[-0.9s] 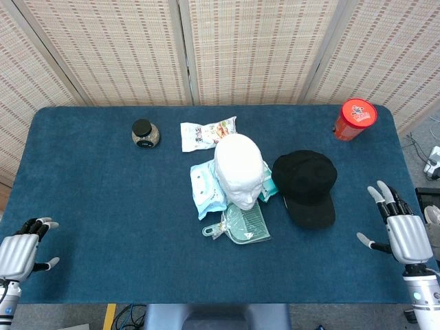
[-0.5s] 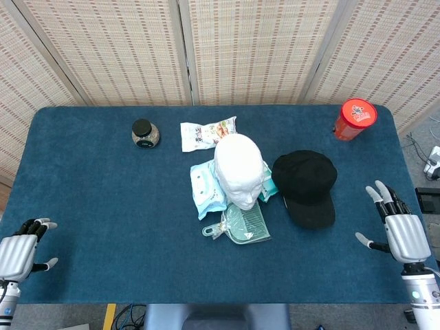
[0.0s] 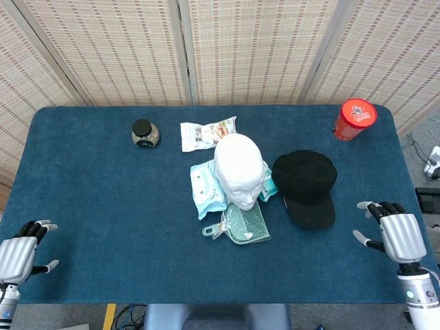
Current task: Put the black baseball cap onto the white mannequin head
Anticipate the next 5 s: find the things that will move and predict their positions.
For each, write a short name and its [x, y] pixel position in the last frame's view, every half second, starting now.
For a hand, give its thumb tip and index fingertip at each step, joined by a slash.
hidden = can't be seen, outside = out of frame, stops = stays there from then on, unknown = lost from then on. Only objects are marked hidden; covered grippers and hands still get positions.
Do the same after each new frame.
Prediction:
black baseball cap: [305, 187] [305, 187] [305, 187] [305, 187] [305, 187] [305, 186] [305, 185] [305, 184] [306, 182] [310, 179] [314, 176]
left robot hand: [58, 262]/[57, 228] [56, 261]/[54, 226] [54, 261]/[52, 226] stops
right robot hand: [354, 232]/[357, 206] [349, 237]/[347, 211] [329, 235]/[325, 212] [319, 233]/[315, 212] [317, 231]/[314, 211] [318, 228]/[315, 208] [319, 226]/[317, 206] [322, 224]/[324, 196] [322, 222]/[325, 193] [324, 219]/[326, 192] [327, 212]/[331, 187]

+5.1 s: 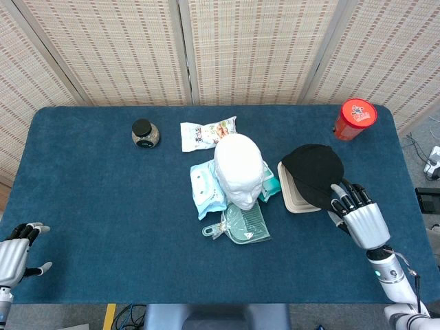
black baseball cap: [315, 175] [322, 167] [330, 150] [314, 130] [273, 127] [243, 141] [239, 166] [241, 173] [243, 177] stops
right robot hand: [328, 210]/[332, 186] [332, 201]/[336, 176] [336, 186]/[340, 161] [317, 167]/[319, 143] [277, 165]/[275, 142] [248, 181]/[245, 160] [243, 208]/[234, 193] [245, 217]/[238, 201] [251, 218]/[246, 202] [241, 213]/[254, 200] [266, 202]/[282, 194]

